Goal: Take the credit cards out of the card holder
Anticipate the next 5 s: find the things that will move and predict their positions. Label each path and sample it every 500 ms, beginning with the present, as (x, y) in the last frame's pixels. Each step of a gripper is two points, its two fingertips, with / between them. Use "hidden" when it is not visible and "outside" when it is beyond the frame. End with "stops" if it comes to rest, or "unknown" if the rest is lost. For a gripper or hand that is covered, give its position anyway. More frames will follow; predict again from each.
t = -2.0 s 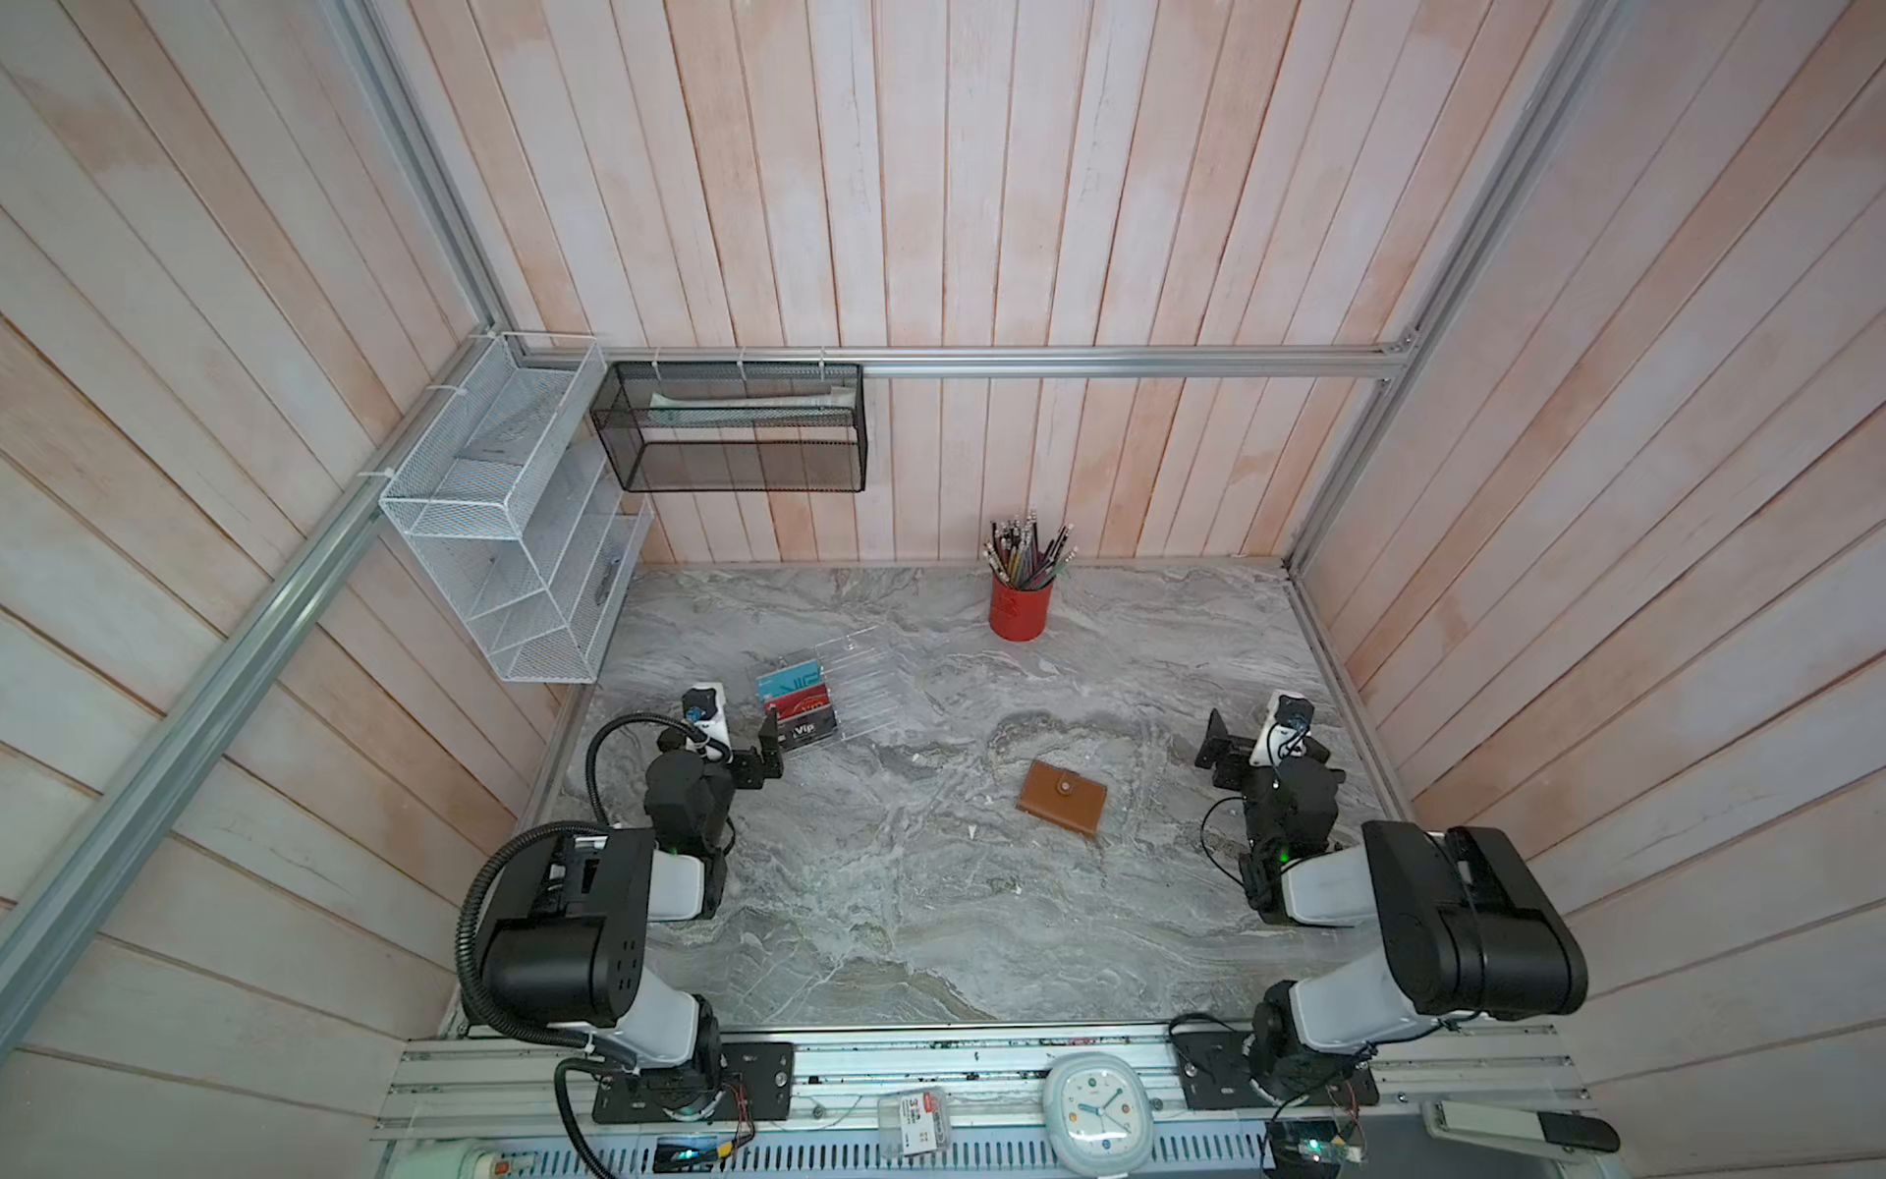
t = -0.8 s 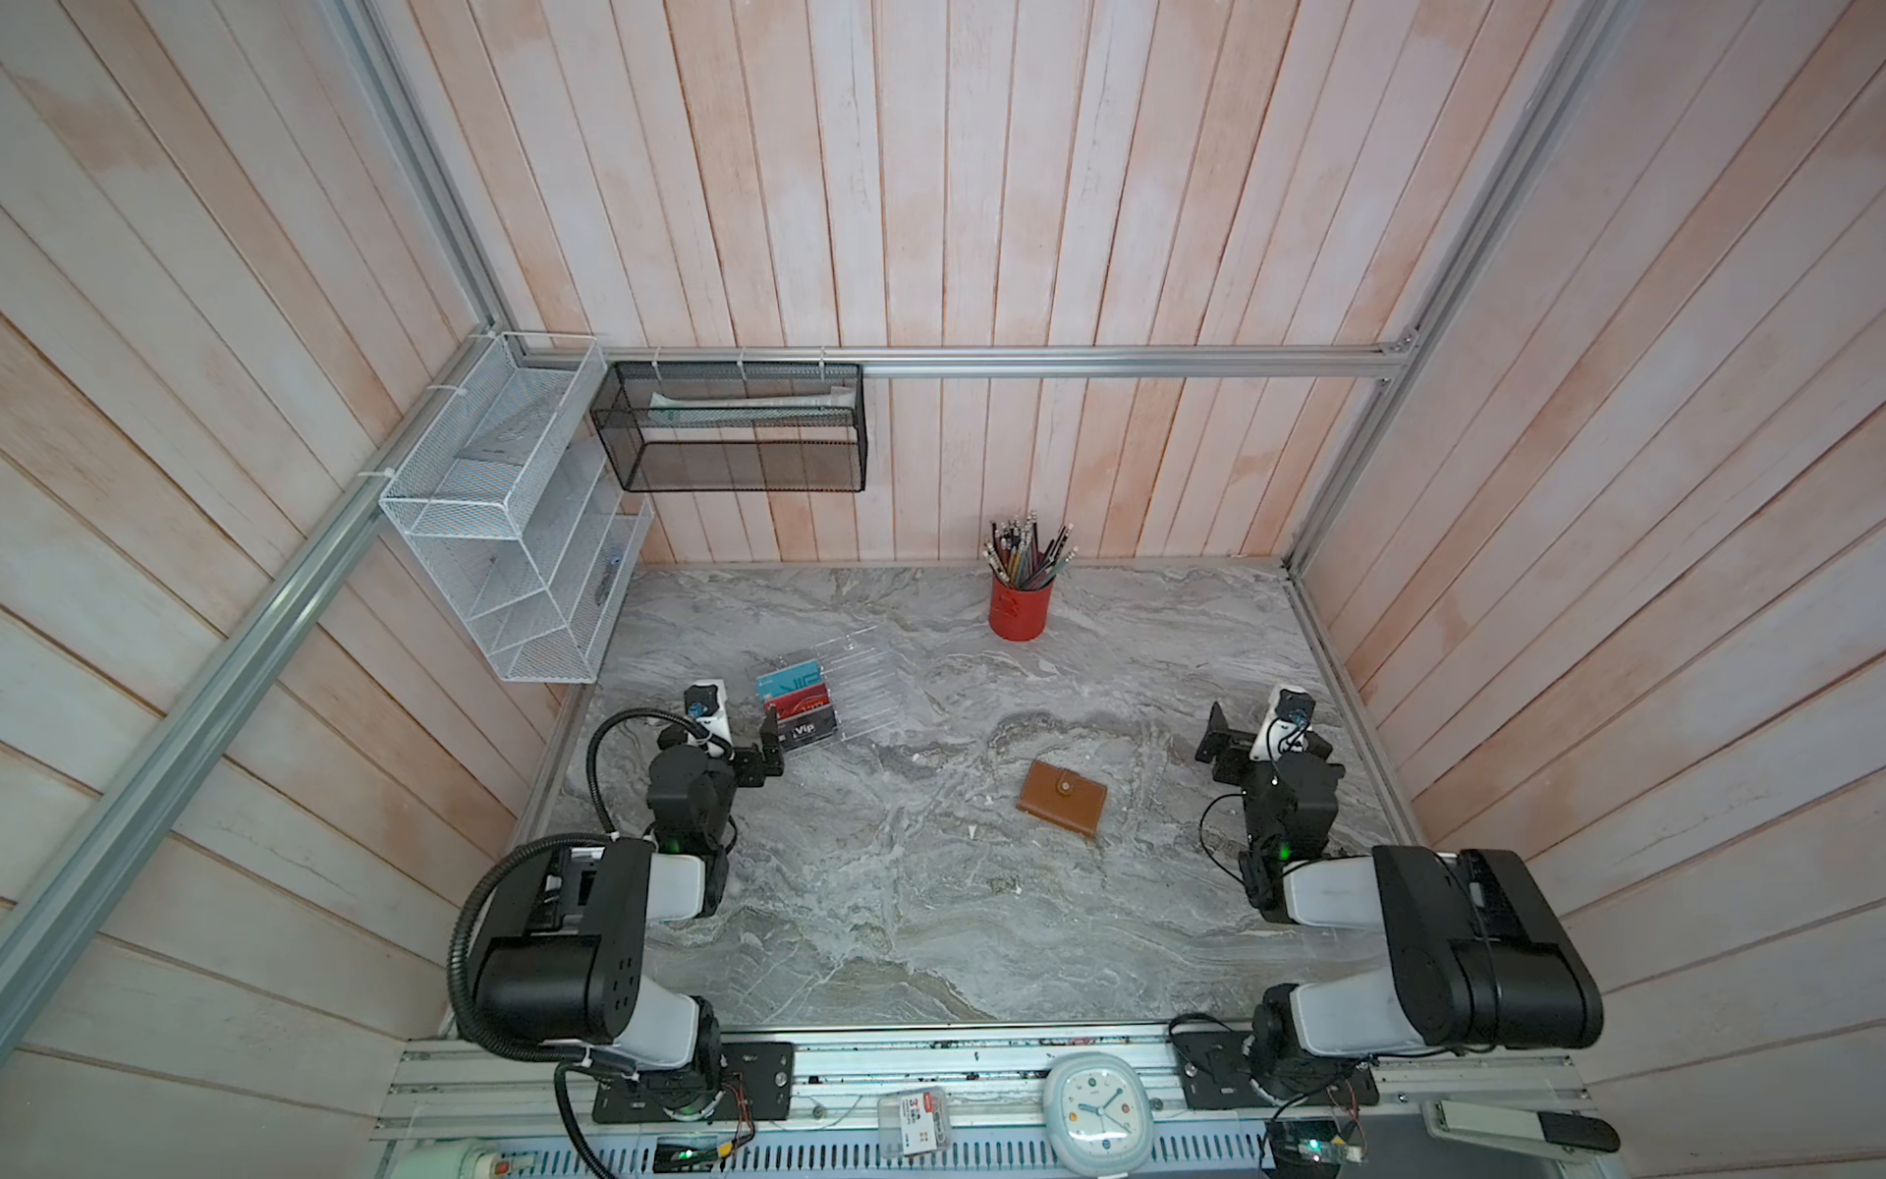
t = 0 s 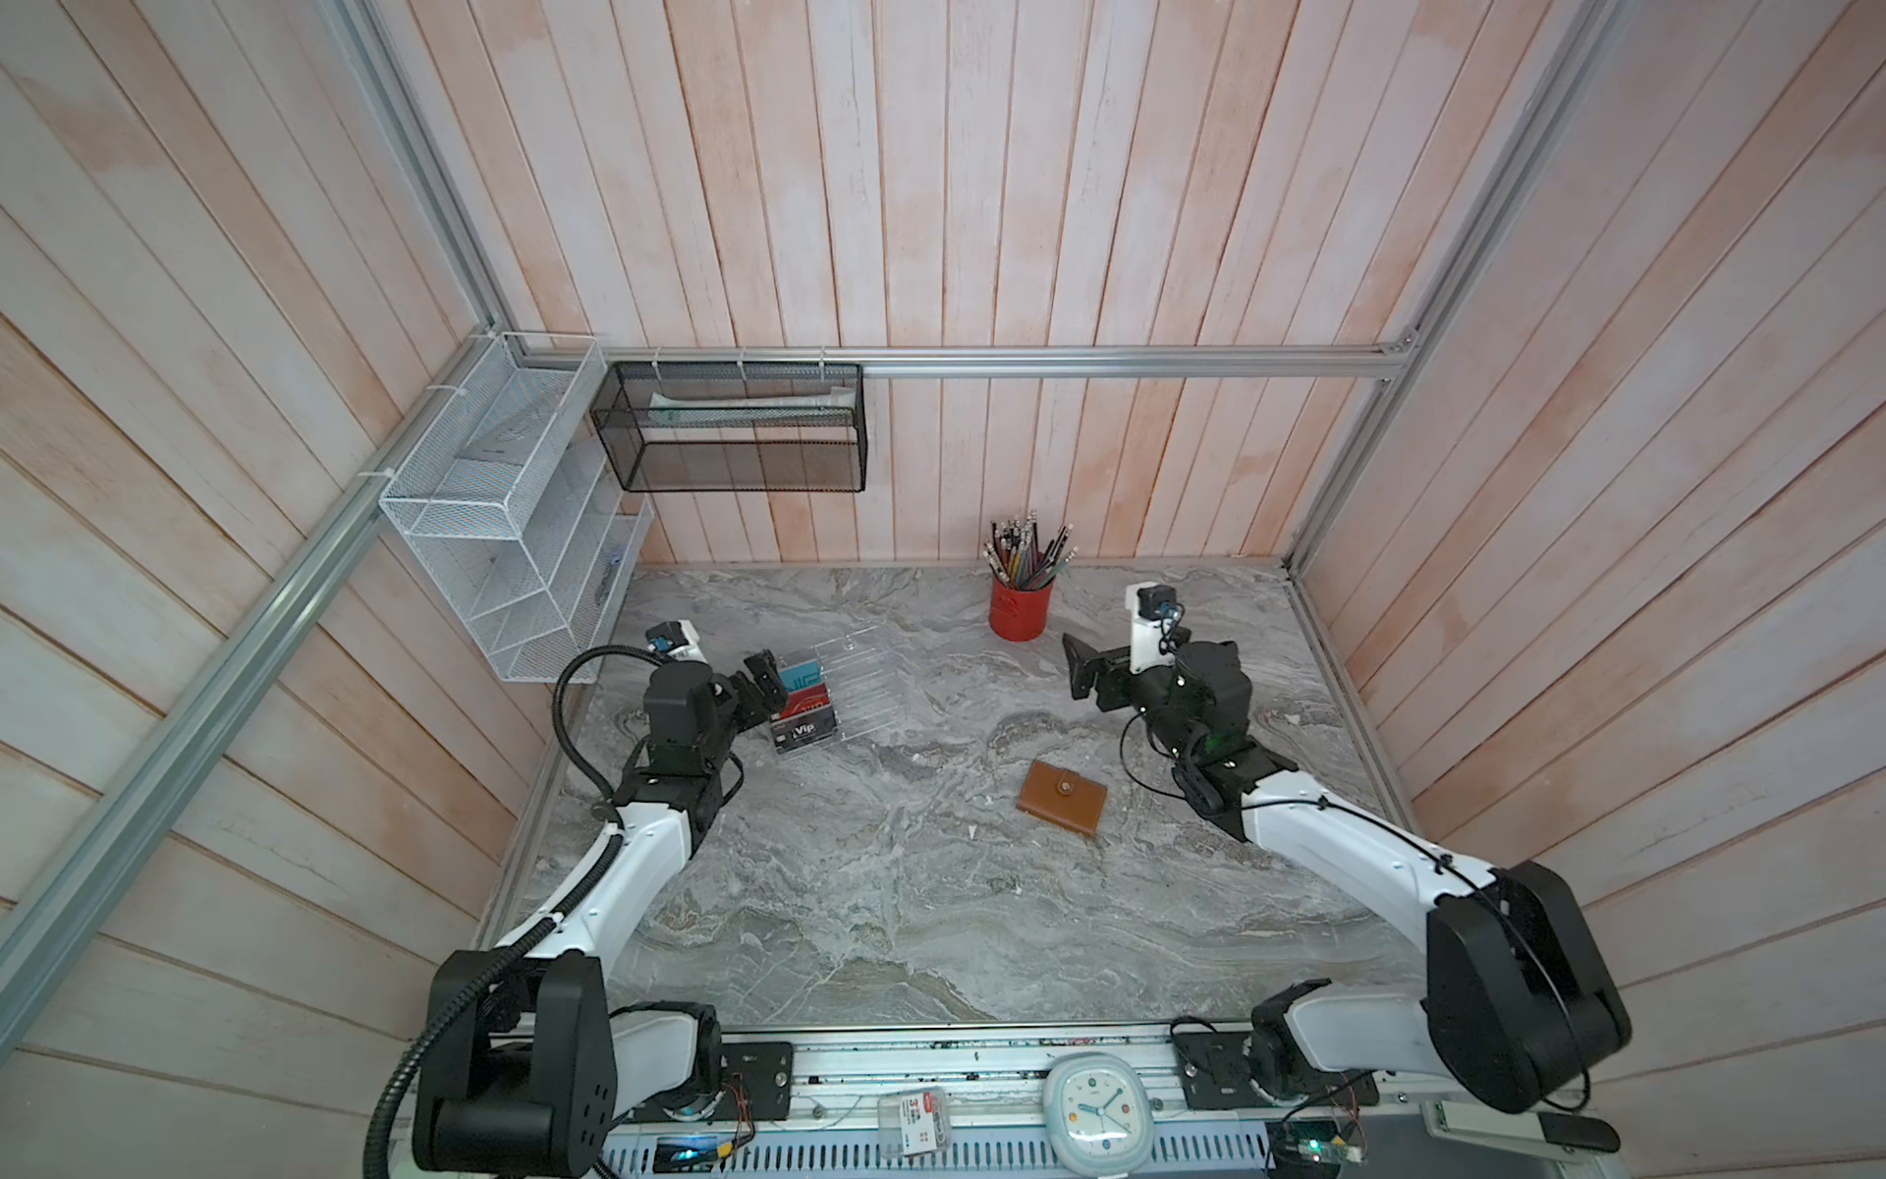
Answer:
brown leather card holder: (1061, 796) (1061, 796) (1061, 796) (1061, 796) (1061, 796) (1061, 796) (1061, 796) (1061, 796) (1051, 794) (1024, 788) (1006, 778)
robot's left gripper: (705, 686)/(769, 656) (734, 703)/(776, 659) (746, 699)/(779, 654) (759, 697)/(789, 653) (772, 709)/(805, 665) (753, 709)/(794, 666) (898, 736)/(953, 721) (972, 794)/(1027, 779) (981, 798)/(1030, 771) (931, 814)/(972, 776) (938, 800)/(978, 763)
robot's right gripper: (1067, 637)/(1135, 622) (935, 651)/(981, 633) (881, 652)/(919, 638) (859, 672)/(893, 658) (866, 673)/(901, 660) (888, 675)/(927, 660) (1031, 715)/(1091, 715) (1091, 779)/(1147, 791) (1054, 806)/(1103, 819) (993, 809)/(1039, 817) (1021, 757)/(1068, 766)

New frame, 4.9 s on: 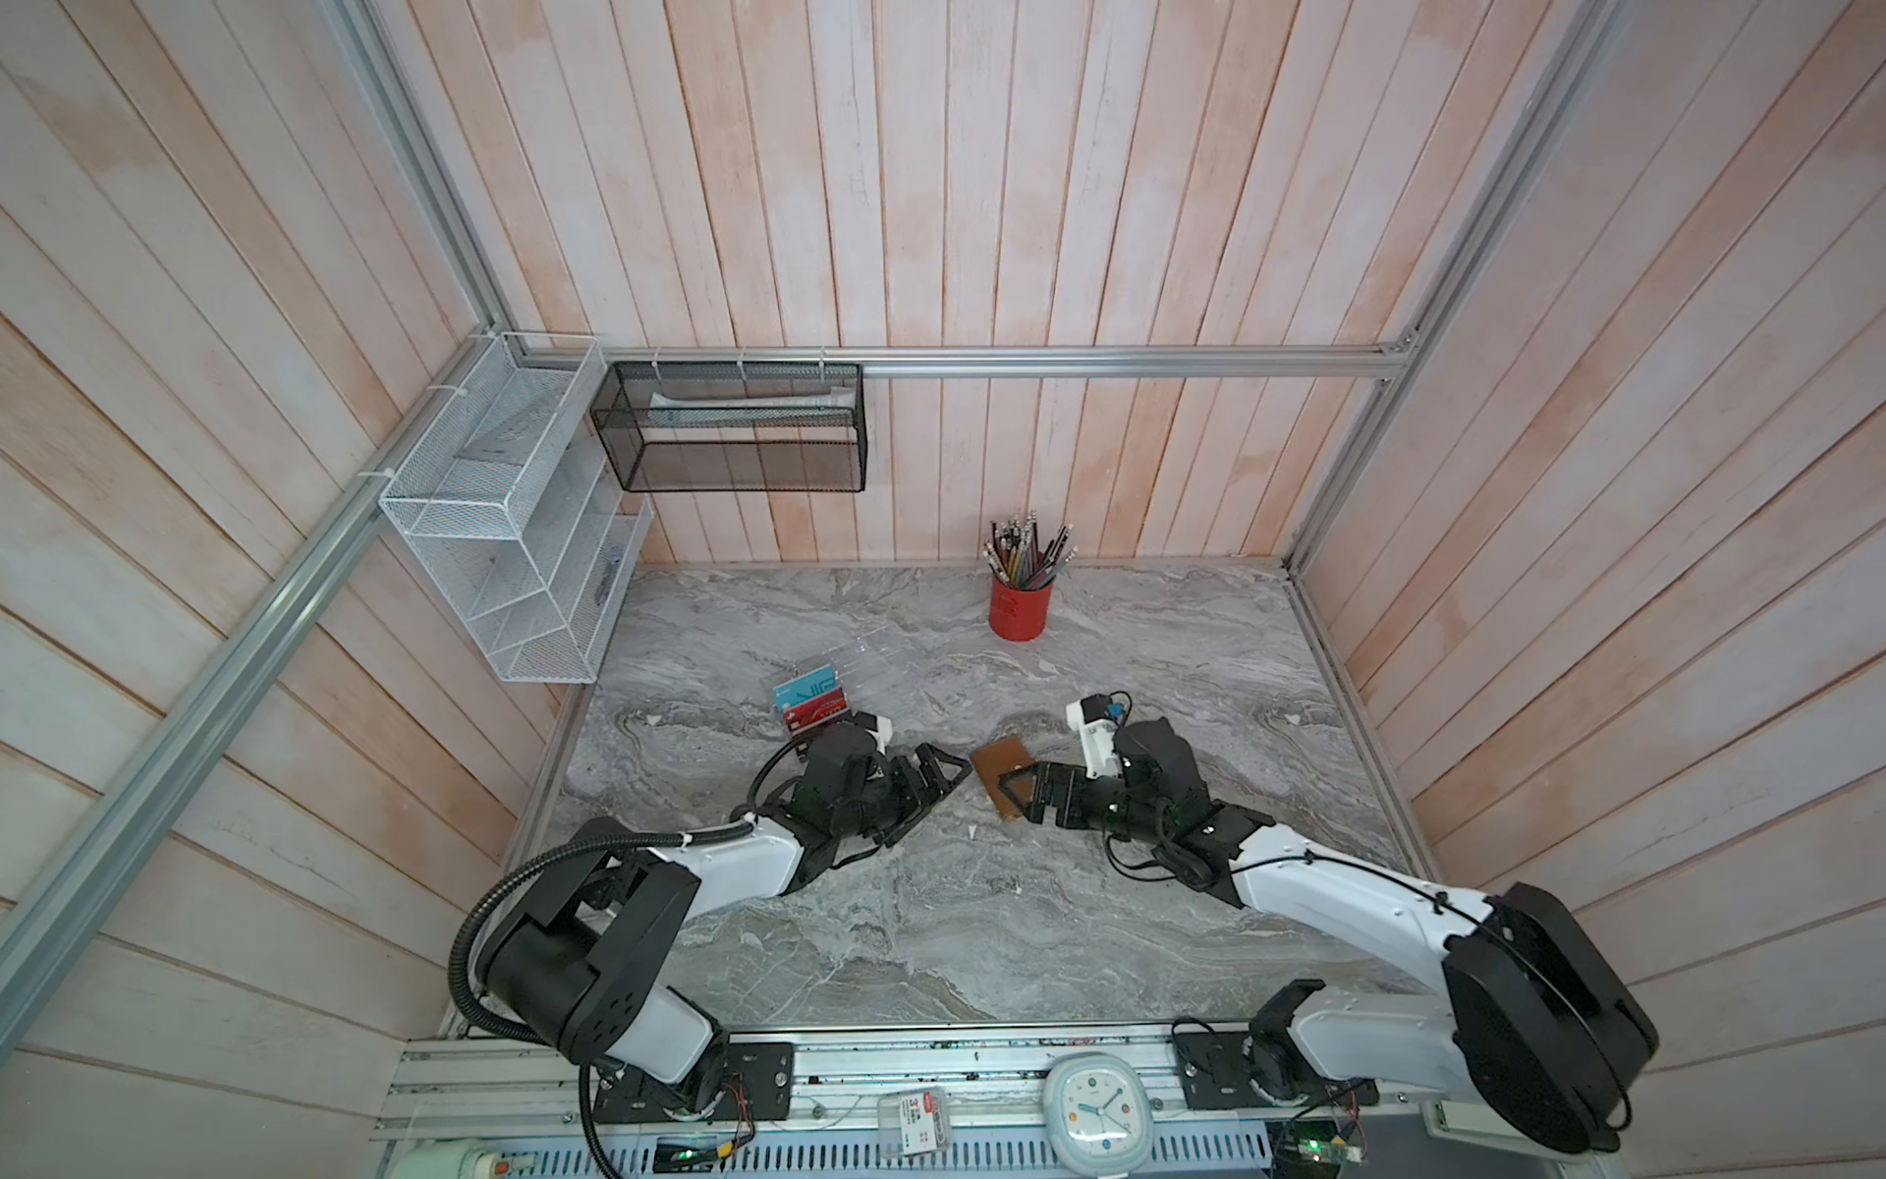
brown leather card holder: (1005, 778) (1011, 778) (1010, 779) (1009, 780) (1005, 781) (996, 779) (986, 773) (975, 757) (964, 741) stops
robot's left gripper: (930, 806)/(970, 768) (956, 786)/(994, 749) (963, 793)/(998, 754) (971, 794)/(1001, 759) (972, 798)/(1000, 768) (976, 801)/(998, 776) (974, 801)/(989, 785) (974, 788)/(979, 783) (961, 762)/(967, 760) stops
robot's right gripper: (1001, 779)/(1049, 785) (1023, 736)/(1067, 752) (1007, 727)/(1041, 747) (1009, 739)/(1039, 766) (1002, 746)/(1031, 776) (987, 740)/(1014, 771) (980, 738)/(1006, 770) (972, 740)/(999, 771) (989, 709)/(1032, 725) (983, 722)/(1037, 726) (967, 736)/(1014, 739)

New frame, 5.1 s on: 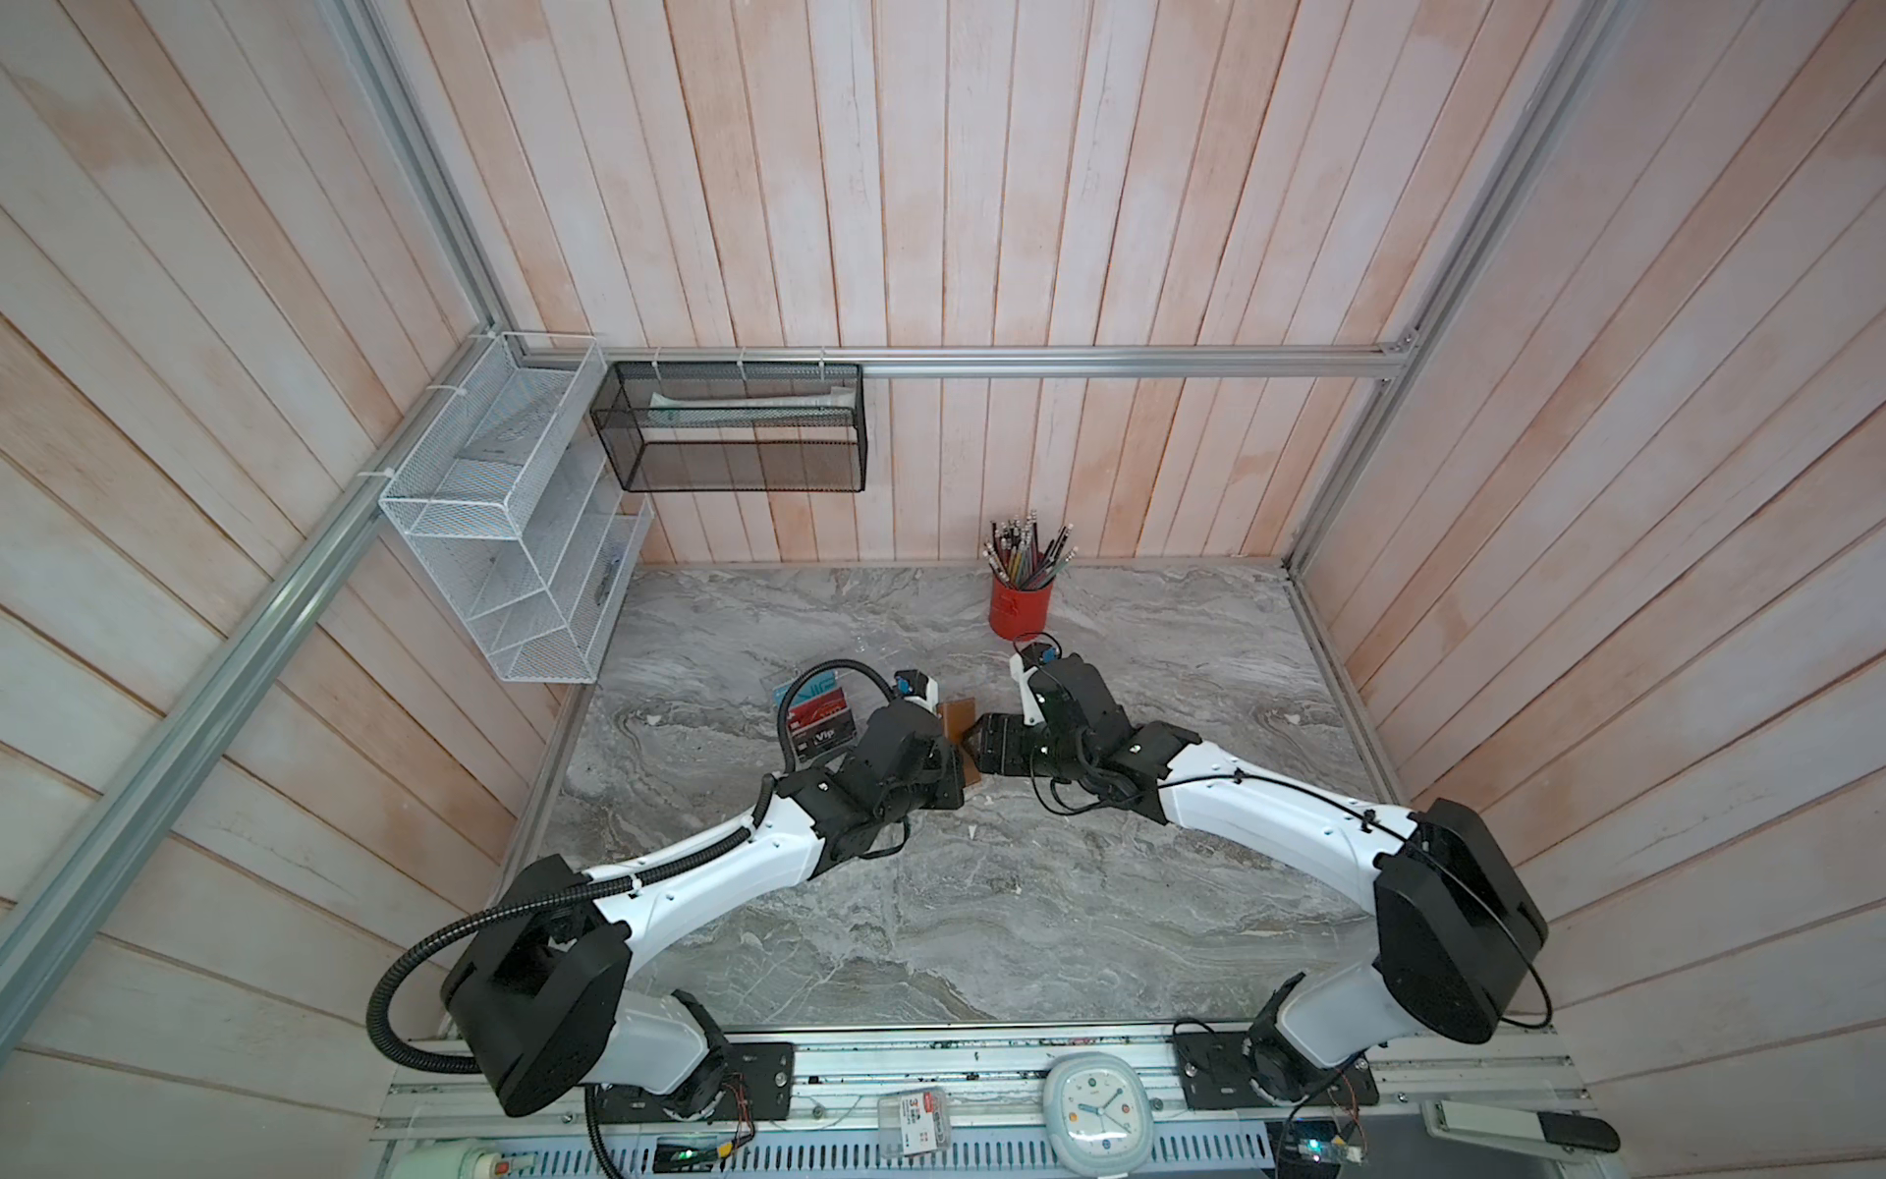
robot's right gripper: (963, 738)/(1009, 740) (956, 739)/(983, 740) (957, 737)/(965, 737) (962, 737)/(963, 737) (969, 733)/(970, 733) (1012, 734)/(1014, 734) (1025, 740)/(1029, 740) (1028, 740)/(1040, 743) (1019, 741)/(1032, 746) stops

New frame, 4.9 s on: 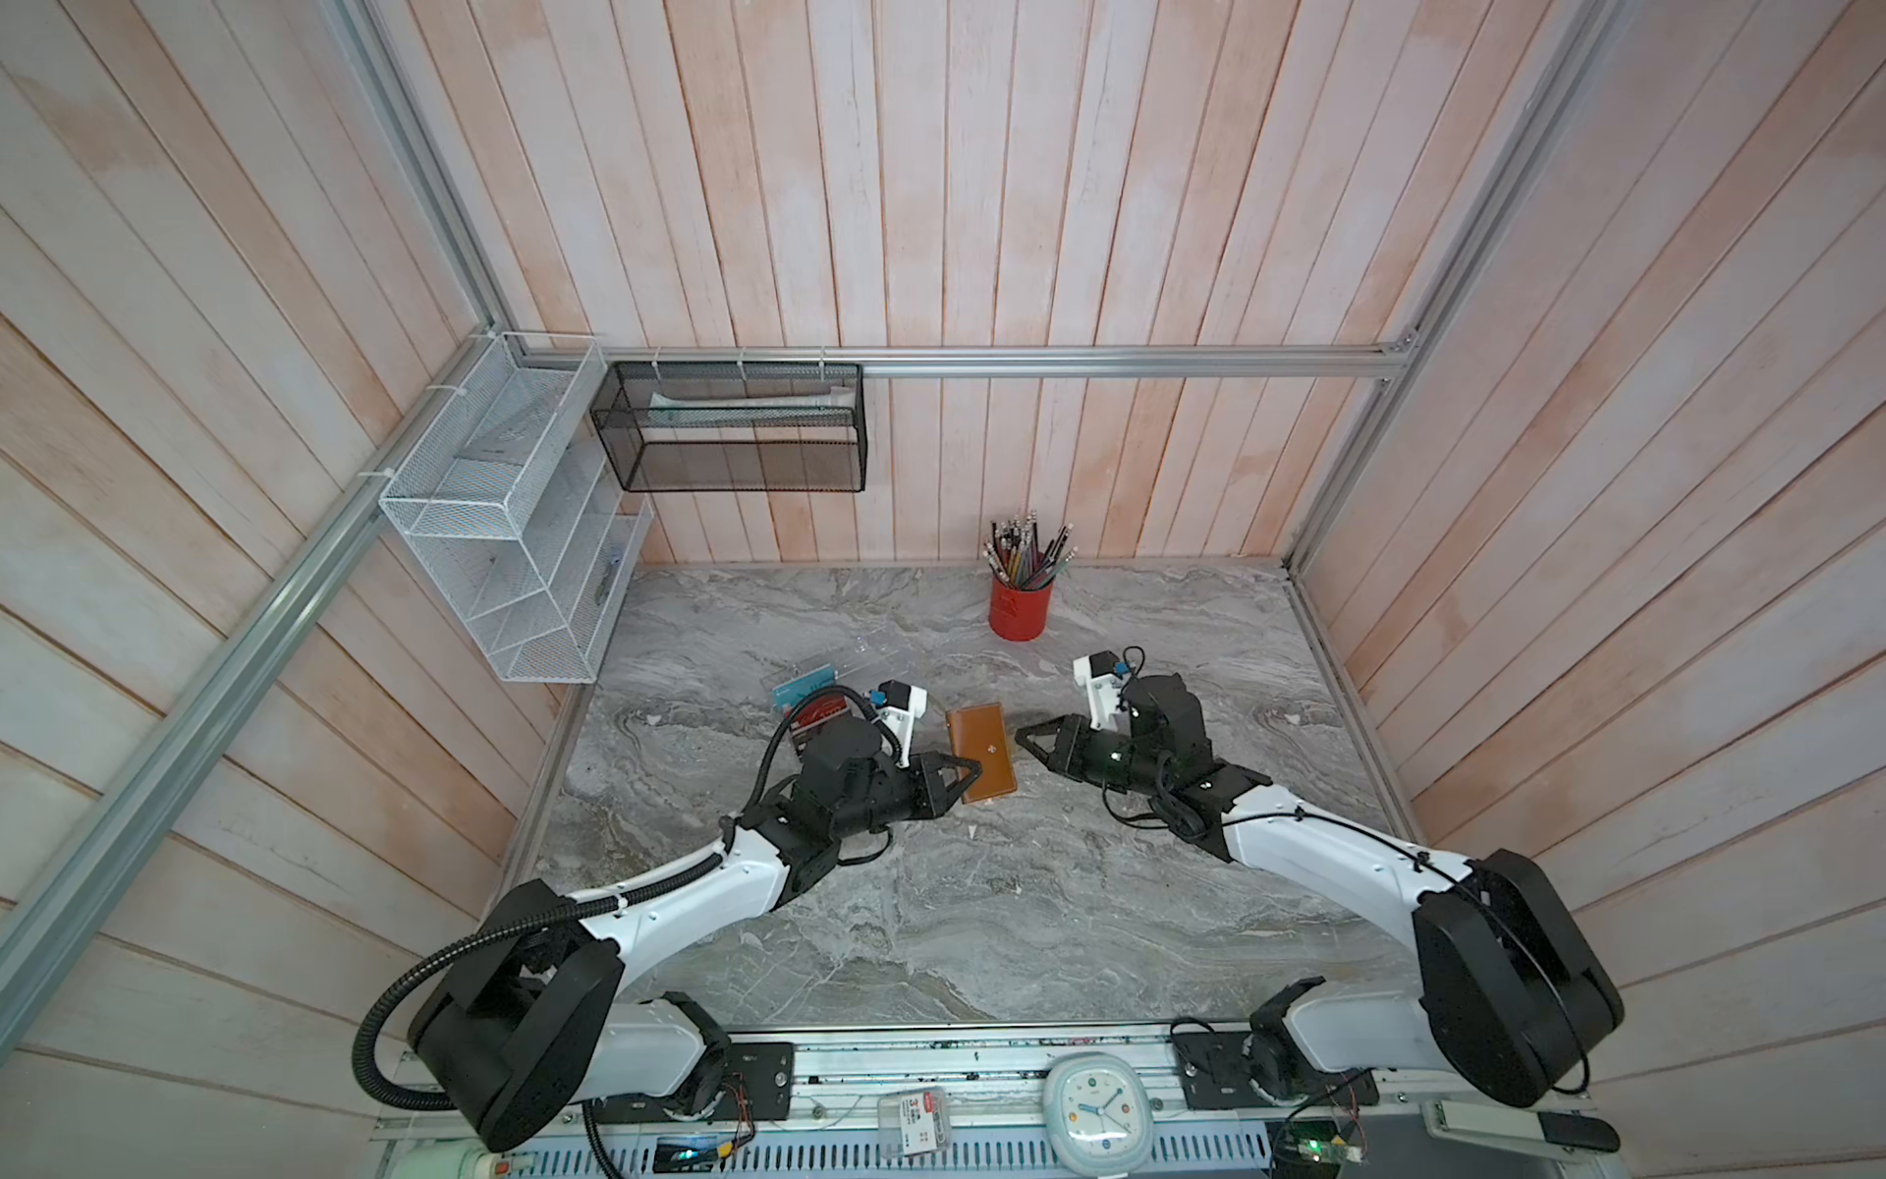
brown leather card holder: (981, 749) (981, 746) (979, 746) (990, 767) (999, 784) (998, 792) (993, 795) (987, 799) (990, 799) (1005, 805) (1017, 808)
robot's left gripper: (974, 770)/(980, 769) (975, 765)/(980, 765) (974, 763)/(979, 762) (955, 769)/(985, 763) (943, 785)/(988, 774) (938, 786)/(983, 772) (958, 783)/(994, 755) (977, 781)/(1007, 744) (985, 794)/(1013, 754) (986, 796)/(1012, 755) (1016, 777)/(1037, 732)
robot's right gripper: (1018, 734)/(1022, 736) (1013, 733)/(1019, 736) (1013, 732)/(1014, 732) (1019, 736)/(1020, 736) (1016, 754)/(1017, 754) (1015, 768)/(1016, 768) (1021, 770)/(1021, 771) (1031, 772)/(1032, 772) (1044, 782)/(1045, 783) (1074, 801)/(1076, 801) (1080, 800)/(1083, 800)

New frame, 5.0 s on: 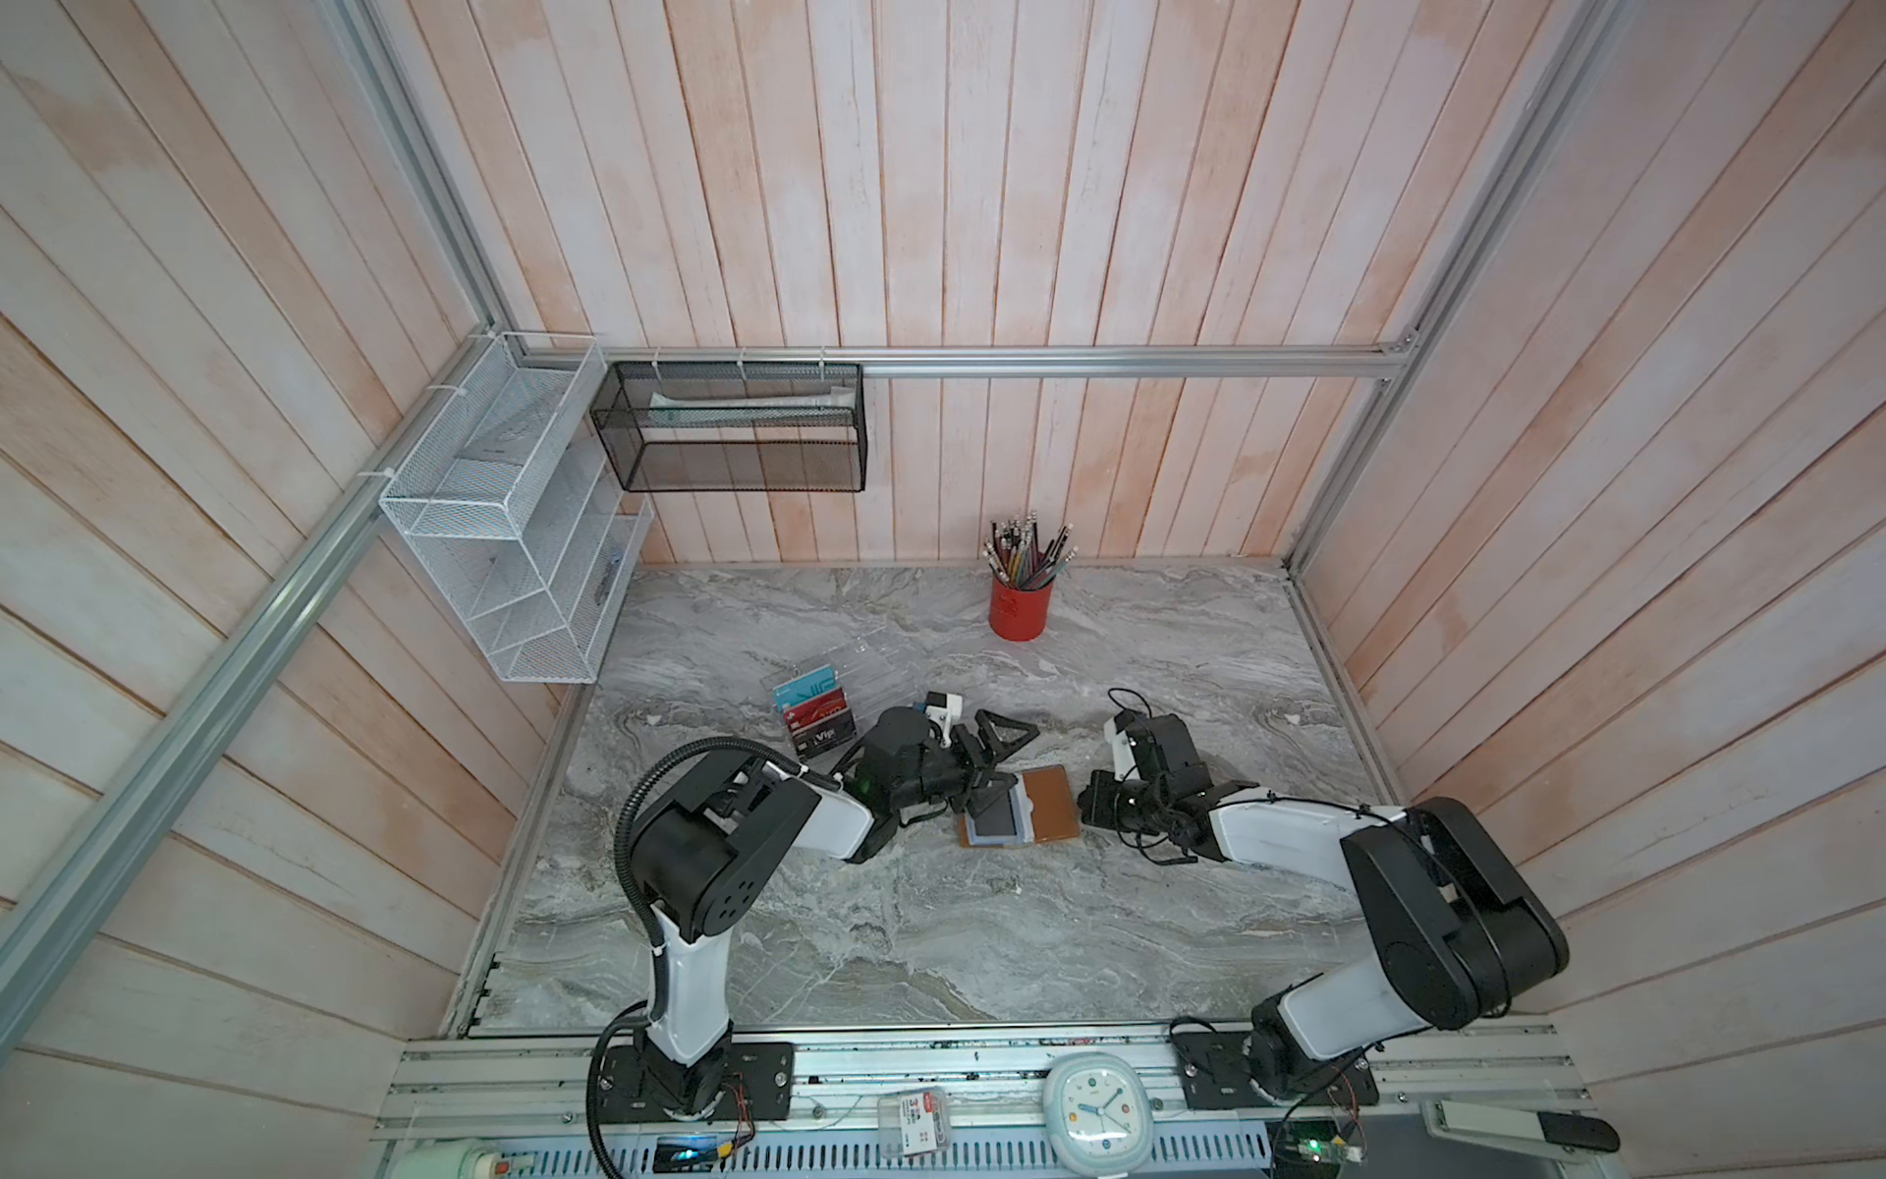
robot's left gripper: (1016, 777)/(1037, 732) (1034, 791)/(1053, 743) (1030, 792)/(1048, 745) (1027, 792)/(1043, 745) (1025, 792)/(1040, 745) (1004, 788)/(1018, 738) (985, 797)/(1005, 747) (977, 806)/(999, 758) stops
robot's right gripper: (1080, 800)/(1083, 800) (1071, 797)/(1076, 798) (1066, 776)/(1097, 782) (1053, 791)/(1087, 796) (1031, 810)/(1055, 816) (1030, 810)/(1048, 815) (1029, 808)/(1042, 812) (1020, 796)/(1029, 799) (1005, 802)/(1013, 805) stops

